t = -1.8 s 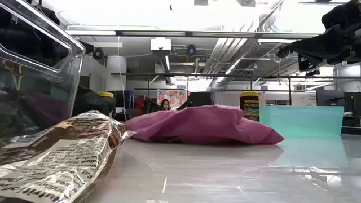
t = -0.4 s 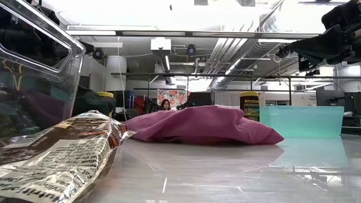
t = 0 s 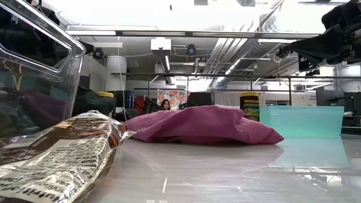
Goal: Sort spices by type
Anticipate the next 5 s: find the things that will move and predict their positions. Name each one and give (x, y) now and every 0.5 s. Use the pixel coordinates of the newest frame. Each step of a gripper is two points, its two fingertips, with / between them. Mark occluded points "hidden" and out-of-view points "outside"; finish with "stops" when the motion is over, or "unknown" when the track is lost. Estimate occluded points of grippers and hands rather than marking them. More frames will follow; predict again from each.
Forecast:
spice jar with yellow lid: (105, 109) (105, 109) (105, 109) (105, 109) (105, 109) (105, 109) (105, 109) (105, 109) (105, 109) (106, 108) (111, 102)
robot's left gripper: (94, 50)/(94, 50) (94, 50)/(94, 50) (94, 50)/(94, 50) (94, 50)/(94, 50) (94, 50)/(94, 50) (94, 50)/(94, 50) (91, 7)/(91, 7) (94, 41)/(94, 41) (107, 76)/(107, 73) (109, 88)/(99, 88) (109, 98)/(99, 98)

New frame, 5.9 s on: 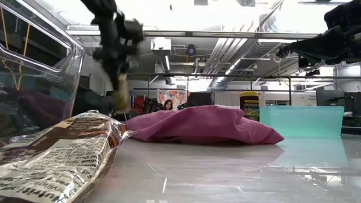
spice jar with yellow lid: (120, 92) (113, 33) hidden hidden hidden hidden hidden hidden hidden hidden hidden
dark seasoning can with yellow lid: (249, 112) (249, 112) (249, 112) (249, 112) (249, 112) (249, 112) (249, 112) (249, 112) (250, 110) (228, 66) (135, 17)
robot's left gripper: (124, 87)/(120, 85) outside outside outside outside (161, 31)/(160, 19) (238, 63)/(247, 56) (241, 102)/(255, 99) (248, 108)/(261, 105) (242, 67)/(246, 64) outside

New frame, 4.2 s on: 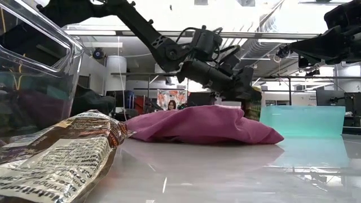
dark seasoning can with yellow lid: (251, 108) (213, 38) (82, 2) hidden hidden hidden hidden hidden hidden hidden hidden
robot's left gripper: (251, 101)/(258, 99) (219, 25)/(221, 20) outside outside outside outside outside (71, 4)/(67, 1) (3, 48)/(3, 48) outside outside

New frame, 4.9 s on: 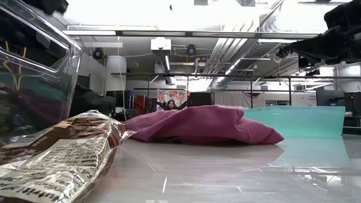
robot's right gripper: (289, 47)/(288, 47) (288, 47)/(288, 47) (288, 47)/(288, 47) (287, 48)/(287, 48) (296, 15)/(296, 15) outside outside outside outside outside outside

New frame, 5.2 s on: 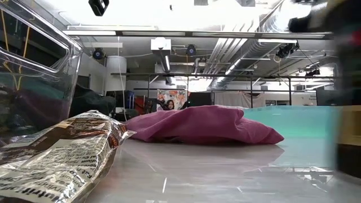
dark seasoning can with yellow lid: (355, 90) (195, 99) (190, 99) (190, 99) (189, 99) (186, 100) (183, 98) hidden (2, 73) hidden hidden
robot's left gripper: outside outside outside (204, 26)/outside (205, 73)/(205, 52) (198, 82)/(199, 68) (200, 40)/(199, 27) outside (5, 52)/outside outside (22, 29)/outside
robot's right gripper: (356, 13)/(356, 13) (190, 30)/(190, 30) outside outside outside outside outside outside outside stops

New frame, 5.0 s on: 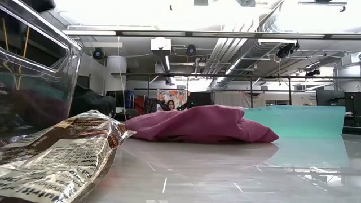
brown foil snack bag: (59, 158) (59, 158) (59, 158) (59, 158) (66, 152) (186, 31) (246, 40) (275, 81) (280, 128) stops
robot's left gripper: (22, 29)/outside (152, 11)/outside (149, 105)/(128, 57) (114, 129)/(94, 100) (97, 145)/(80, 135) (181, 31)/(181, 30) (233, 42)/(233, 42) (261, 73)/(261, 73) (256, 84)/(262, 82) (175, 54)/(180, 51) (107, 85)/(118, 84)
robot's right gripper: outside outside outside outside outside outside outside (266, 15)/(266, 15) (269, 27)/(269, 27) (261, 28)/(261, 28) (255, 27)/(255, 27)

